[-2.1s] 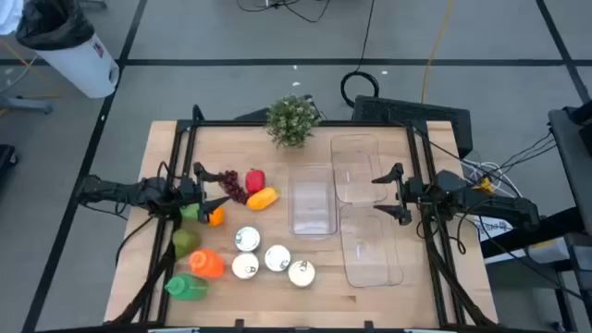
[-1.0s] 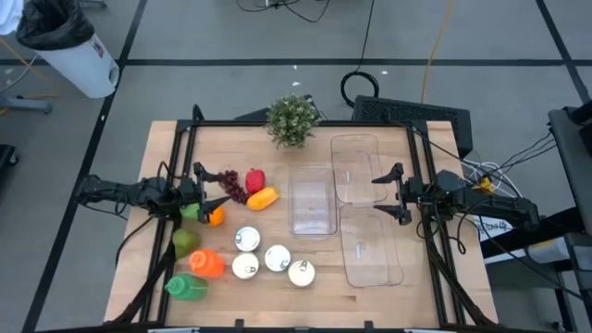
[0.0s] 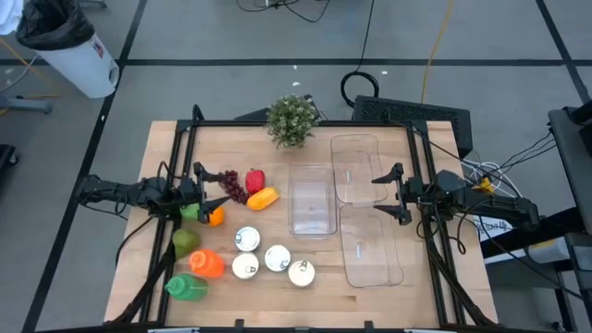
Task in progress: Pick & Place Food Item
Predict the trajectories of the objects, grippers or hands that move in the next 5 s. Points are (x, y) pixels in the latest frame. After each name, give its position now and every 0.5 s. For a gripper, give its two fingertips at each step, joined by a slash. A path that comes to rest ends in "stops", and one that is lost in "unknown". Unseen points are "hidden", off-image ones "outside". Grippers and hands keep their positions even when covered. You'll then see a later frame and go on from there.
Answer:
robot's left gripper: (229, 178)/(232, 197) (229, 178)/(232, 197) (229, 178)/(232, 197) (229, 178)/(232, 197) (229, 178)/(232, 197) (229, 178)/(232, 197) (229, 178)/(232, 197) (229, 178)/(232, 197) (229, 178)/(232, 197) (227, 175)/(230, 195) (222, 166)/(223, 181)

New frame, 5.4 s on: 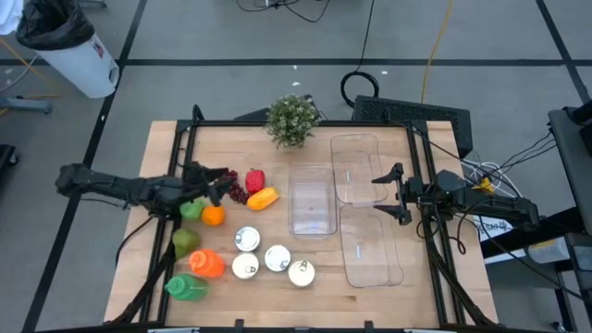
red bell pepper: (255, 181) hidden (258, 180) (258, 179) (259, 177) (256, 171) (272, 163) (291, 176) (312, 194) (323, 204) (325, 209)
robot's left gripper: (231, 167)/(239, 177) (249, 174)/(265, 182) (248, 174)/(267, 179) (246, 178)/(264, 184) (245, 172)/(260, 179) (246, 164)/(259, 170) (265, 155)/(277, 166) (295, 170)/(301, 186) (312, 186)/(315, 204) (321, 194)/(321, 213) (321, 200)/(320, 219)
robot's right gripper: (371, 208)/(368, 186) (371, 208)/(368, 186) (371, 208)/(368, 186) (371, 208)/(368, 186) (371, 208)/(368, 186) (371, 208)/(368, 186) (371, 208)/(368, 186) (371, 208)/(368, 186) (372, 206)/(368, 186) (375, 192)/(371, 177) (381, 201)/(371, 185)

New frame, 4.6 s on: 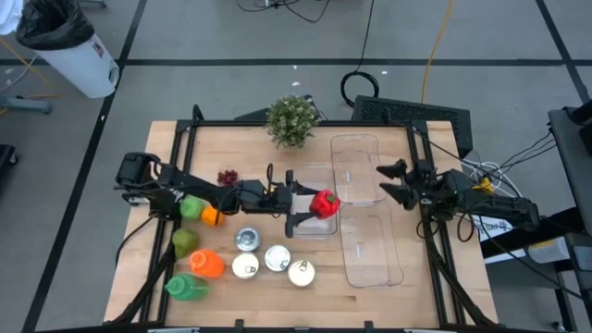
red bell pepper: (325, 204) (325, 210) (324, 211) (323, 213) (323, 215) (322, 215) (322, 215) (327, 210) (339, 178) (343, 159) (342, 160)
robot's left gripper: (321, 195)/(321, 214) (321, 200)/(320, 220) (320, 200)/(320, 219) (320, 204)/(319, 223) (320, 205)/(319, 223) (320, 205)/(319, 224) (320, 205)/(319, 224) (315, 191)/(317, 215) (301, 186)/(302, 211) stops
robot's right gripper: (375, 184)/(373, 170) (381, 207)/(370, 189) (360, 214)/(355, 193) (341, 227)/(336, 203) (330, 220)/(328, 199) (329, 214)/(328, 205) (328, 211)/(328, 210) (332, 206)/(332, 205) (342, 169)/(342, 168) (344, 150)/(345, 149) (340, 157)/(341, 156)

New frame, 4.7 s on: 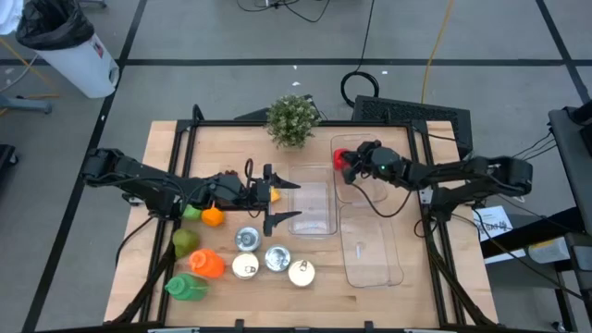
bunch of purple grapes: (233, 187) (233, 187) (233, 187) (233, 187) (233, 187) hidden (233, 187) (233, 188) (233, 192) (232, 195) (231, 199)
robot's left gripper: (301, 187)/(302, 212) (301, 187)/(302, 212) (301, 187)/(302, 212) (290, 196)/(293, 218) (245, 179)/(261, 189) (224, 178)/(242, 181) (222, 185)/(240, 187) (230, 178)/(237, 180) (233, 180)/(235, 181) (228, 182)/(240, 185) (228, 189)/(240, 192)
robot's right gripper: (341, 153)/(342, 152) (339, 157)/(341, 155) (339, 153)/(344, 148) (340, 191)/(342, 180) (347, 224)/(346, 211) stops

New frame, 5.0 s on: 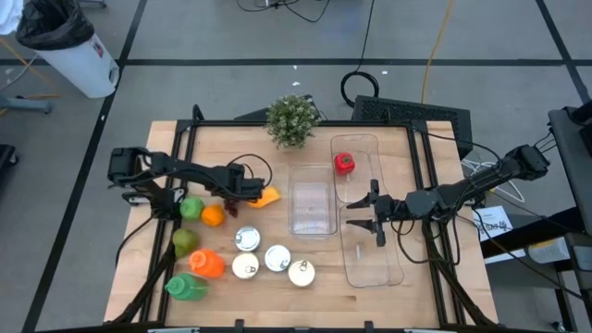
bunch of purple grapes: (231, 199) (239, 187) (250, 181) (273, 198) (297, 215) (302, 219) (302, 219) (302, 219) (308, 218) (325, 216) (348, 196)
robot's left gripper: (228, 189)/(240, 192) (234, 184)/(234, 185) (259, 181)/(260, 181) (297, 212)/(298, 213) (303, 215)/(303, 216) (303, 216)/(303, 217) (303, 216)/(303, 217) (303, 216)/(303, 218) (303, 215)/(303, 218) (293, 212)/(294, 223) (292, 213)/(293, 225)
robot's right gripper: (347, 221)/(346, 208) (347, 221)/(346, 208) (347, 221)/(346, 208) (337, 227)/(335, 214) (326, 230)/(324, 217) (315, 233)/(314, 220) (313, 225)/(313, 218) (313, 223)/(313, 219) (313, 225)/(313, 224) (323, 217)/(323, 217) (356, 191)/(356, 191)

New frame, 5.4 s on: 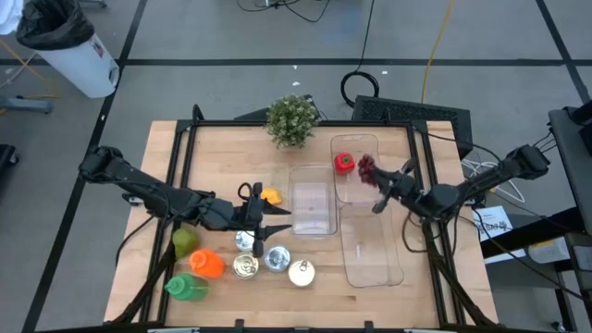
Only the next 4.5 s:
bunch of purple grapes: (368, 171) (364, 153) (366, 157) (364, 174) (359, 180) stops
robot's left gripper: (292, 213)/(293, 226) (292, 213)/(293, 226) (292, 213)/(293, 226) (292, 213)/(293, 226) (292, 213)/(293, 226) (282, 212)/(282, 225) (256, 202)/(257, 213) (247, 212)/(245, 223) (241, 220)/(237, 232) (243, 192)/(242, 200)
robot's right gripper: (370, 165)/(370, 165) (370, 145)/(370, 145) (370, 147)/(371, 147) (363, 152)/(371, 145) (361, 197)/(361, 185) (366, 222)/(362, 205) (366, 225)/(363, 208) (361, 222)/(358, 206) stops

